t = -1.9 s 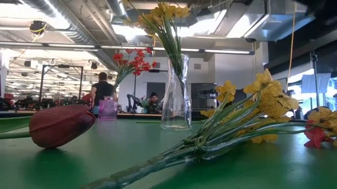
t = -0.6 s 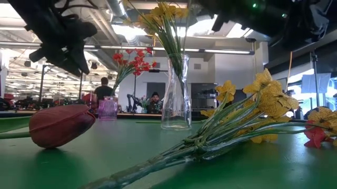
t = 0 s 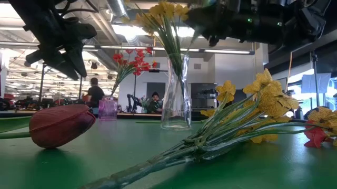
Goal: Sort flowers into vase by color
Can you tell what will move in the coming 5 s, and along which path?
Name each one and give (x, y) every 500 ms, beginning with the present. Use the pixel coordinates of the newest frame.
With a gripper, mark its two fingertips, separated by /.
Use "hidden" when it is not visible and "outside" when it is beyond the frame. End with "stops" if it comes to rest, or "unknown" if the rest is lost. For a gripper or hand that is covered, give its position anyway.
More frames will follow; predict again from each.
dark red tulip: (84, 113) (84, 113) (84, 113) (84, 113) (84, 113) (90, 95) (103, 54) (121, 31) (130, 32) (119, 44) (121, 52)
robot's left gripper: (78, 79)/(85, 76) (78, 79)/(85, 77) (66, 87)/(74, 85) (55, 108)/(63, 109) (55, 123)/(64, 125) (58, 118)/(58, 119) (107, 50)/(107, 50) (124, 34)/(124, 34) (129, 40)/(129, 40) (116, 42)/(116, 42) (119, 51)/(119, 51)
robot's right gripper: (184, 17)/(183, 22) (198, 16)/(196, 27) (221, 28)/(217, 37) (240, 33)/(236, 42) (244, 38)/(239, 46) (244, 37)/(240, 46) (248, 28)/(244, 38) stops

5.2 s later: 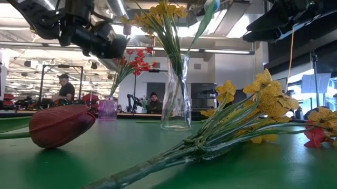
dark red tulip: (122, 56) (121, 58) (110, 60) (105, 60) (96, 60) (87, 60) (78, 60) stops
dark red tulip: (50, 127) (50, 127) (50, 127) (50, 127) (50, 127) (50, 127) (50, 127) (50, 127) (50, 127) (50, 127) (84, 67)
robot's left gripper: (121, 56)/(121, 56) (120, 57)/(123, 58) (104, 60)/(114, 62) (102, 52)/(112, 53) (107, 36)/(117, 35) (117, 14)/(125, 8) (110, 7)/outside (31, 37)/(13, 13) outside outside outside

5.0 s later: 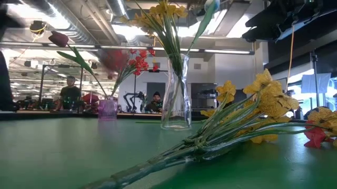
dark red tulip: (84, 67) hidden hidden hidden (92, 29) (90, 30) (92, 26) hidden (150, 12) (130, 9) (125, 5)
robot's left gripper: outside outside (101, 3)/(101, 3) (93, 34)/(93, 34) (88, 38)/(88, 38) (90, 32)/(90, 32) (96, 21)/(97, 21) outside (128, 26)/(128, 26) outside outside
robot's right gripper: (245, 25)/(243, 36) (245, 25)/(242, 35) (246, 26)/(242, 36) (246, 26)/(242, 36) (245, 27)/(242, 36) (244, 25)/(241, 34) (244, 25)/(241, 33) (244, 20)/(240, 30) (244, 19)/(240, 29) stops

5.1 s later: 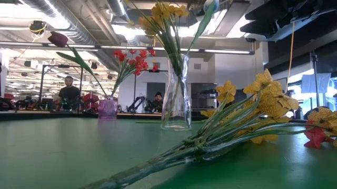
dark red tulip: (77, 60) (80, 60) (87, 59) (80, 61) (77, 61) (77, 61) (86, 59) (92, 57) (96, 57) (80, 61) (76, 63)
dark red tulip: (125, 4) (98, 13) (88, 17) (106, 18) (88, 19) (83, 30) (90, 35) (92, 28) (103, 25) (110, 27) (112, 38)
robot's left gripper: outside (76, 22)/(76, 22) (90, 13)/(90, 13) (109, 14)/(109, 14) outside (76, 39)/(76, 39) (91, 40)/(91, 40) (91, 29)/(91, 29) (103, 26)/(103, 26) (108, 27)/(108, 27) (113, 45)/(113, 45)

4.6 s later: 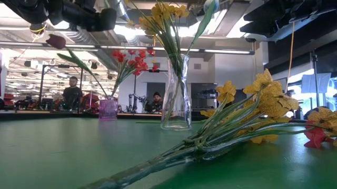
dark red tulip: (112, 27) (112, 41) (113, 39) (117, 49) (117, 50) (106, 58) (101, 56) (87, 55) (82, 55) stops
robot's left gripper: (109, 28)/(109, 28) (113, 47)/(113, 47) (113, 44)/(113, 44) (118, 52)/(118, 52) (119, 46)/(123, 47) (106, 48)/(116, 50) (108, 33)/(117, 34) (111, 2)/outside outside outside outside
robot's right gripper: (244, 19)/(240, 29) (244, 18)/(240, 29) (243, 18)/(240, 29) (243, 18)/(240, 29) (243, 19)/(240, 30) (243, 18)/(240, 29) (243, 18)/(240, 29) (247, 31)/(244, 41) (271, 34)/(264, 53) outside outside

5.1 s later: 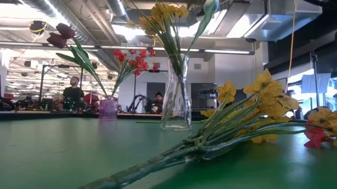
light blue tulip: (197, 38) (197, 38) (197, 38) (197, 38) (197, 38) (194, 38) (188, 41) (187, 42) (191, 41) stops
red flower bunch: (321, 134) (320, 114) (310, 70) (296, 21) hidden hidden hidden hidden hidden hidden hidden

